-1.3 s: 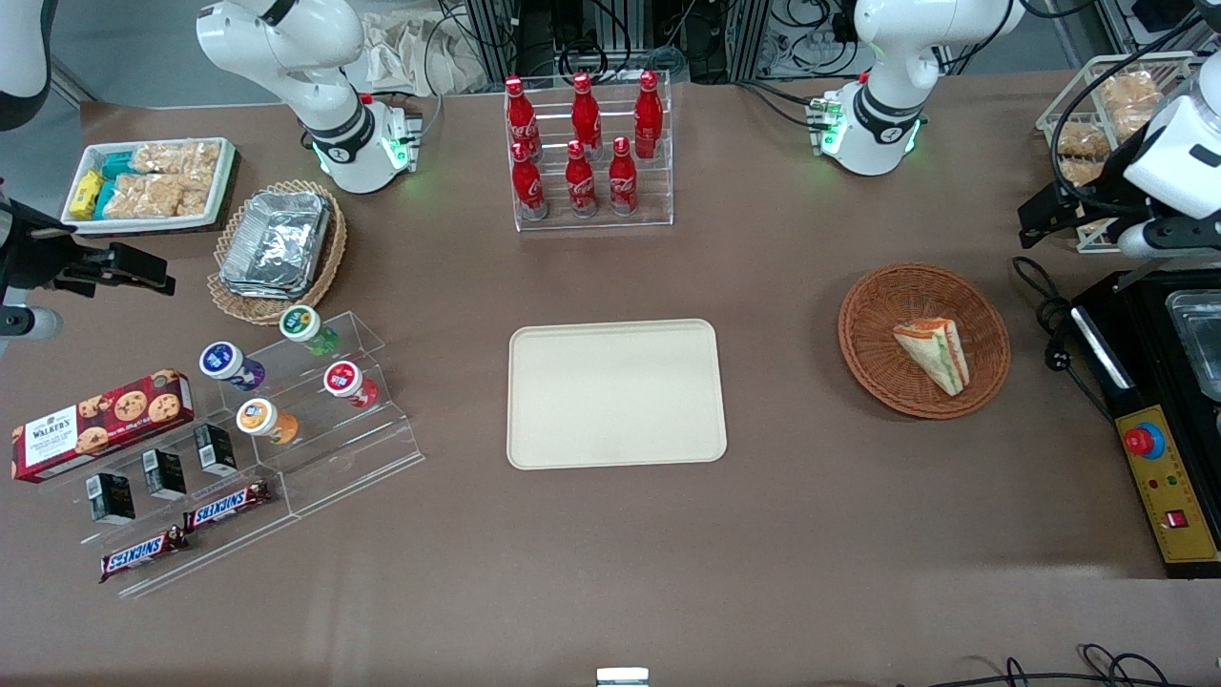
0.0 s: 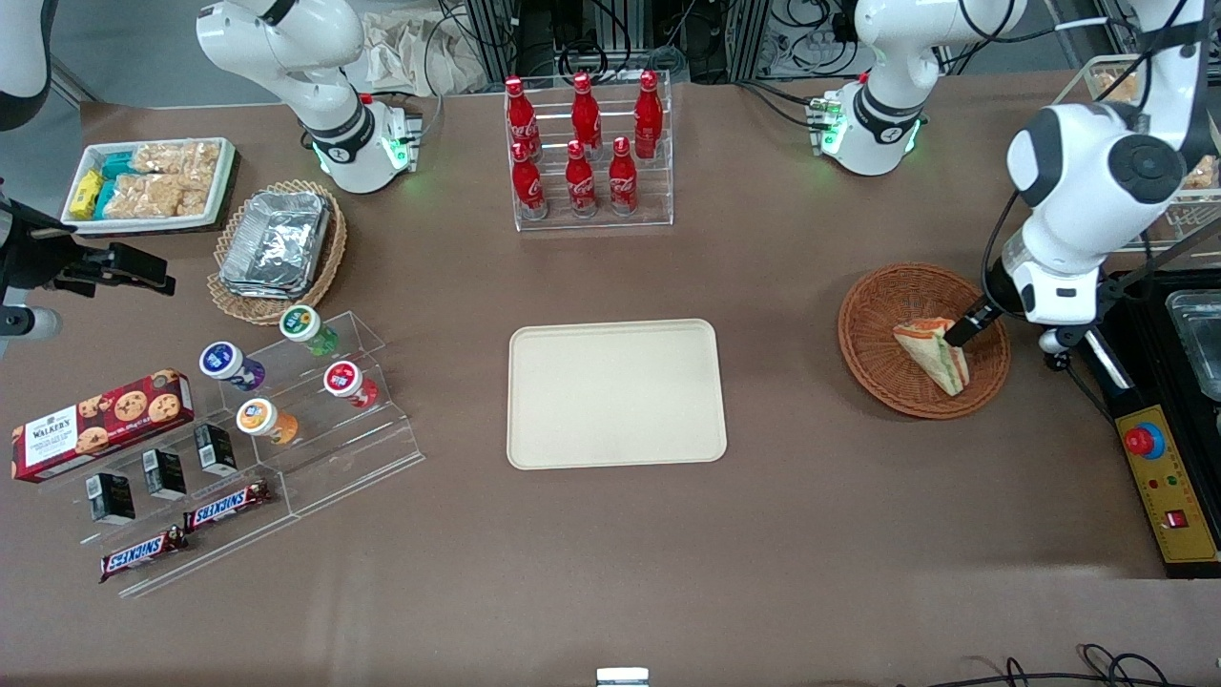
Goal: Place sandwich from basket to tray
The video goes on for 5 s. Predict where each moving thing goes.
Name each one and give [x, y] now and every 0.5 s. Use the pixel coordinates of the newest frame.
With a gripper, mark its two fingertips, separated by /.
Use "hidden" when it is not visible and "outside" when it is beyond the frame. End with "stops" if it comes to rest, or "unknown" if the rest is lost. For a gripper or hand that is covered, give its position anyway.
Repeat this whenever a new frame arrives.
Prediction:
triangular sandwich: [933, 353] [943, 353] [952, 353] [922, 345] [840, 327] [753, 353] [695, 403] [689, 406] stops
right gripper: [950, 340]/[958, 332] [952, 343]/[964, 335] [953, 347]/[970, 338] [915, 338]/[938, 333] [826, 312]/[856, 318] [737, 344]/[768, 351] [682, 411]/[709, 410] [675, 416]/[703, 414] [670, 412]/[703, 414] [706, 380]/[737, 387] [827, 320]/[845, 320]

